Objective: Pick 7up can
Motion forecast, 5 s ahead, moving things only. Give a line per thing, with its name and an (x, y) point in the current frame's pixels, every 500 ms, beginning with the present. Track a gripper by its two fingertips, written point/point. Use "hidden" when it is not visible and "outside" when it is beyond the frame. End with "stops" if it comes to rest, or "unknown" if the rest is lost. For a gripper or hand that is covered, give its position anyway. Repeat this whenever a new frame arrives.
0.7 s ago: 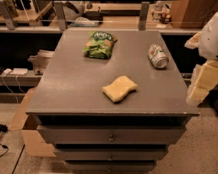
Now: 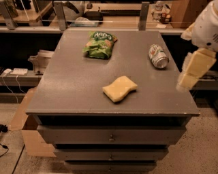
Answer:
robot gripper: (181, 89)/(182, 37) (160, 71)/(171, 35) (151, 64)/(168, 35) (147, 60)/(169, 35) (145, 51)/(172, 34) (142, 52)/(176, 41) (140, 54)/(175, 46) (139, 58)/(173, 51) (139, 61)/(170, 56) (145, 62)/(166, 57) (147, 62)/(164, 57)

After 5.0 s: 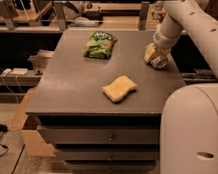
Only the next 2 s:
7up soda can: (156, 56) (157, 50) (157, 44) (158, 40) (159, 38)
robot gripper: (147, 62)/(164, 57) (148, 56)/(165, 50) (149, 50)/(166, 44) (149, 46)/(167, 41) (150, 44)/(168, 38)

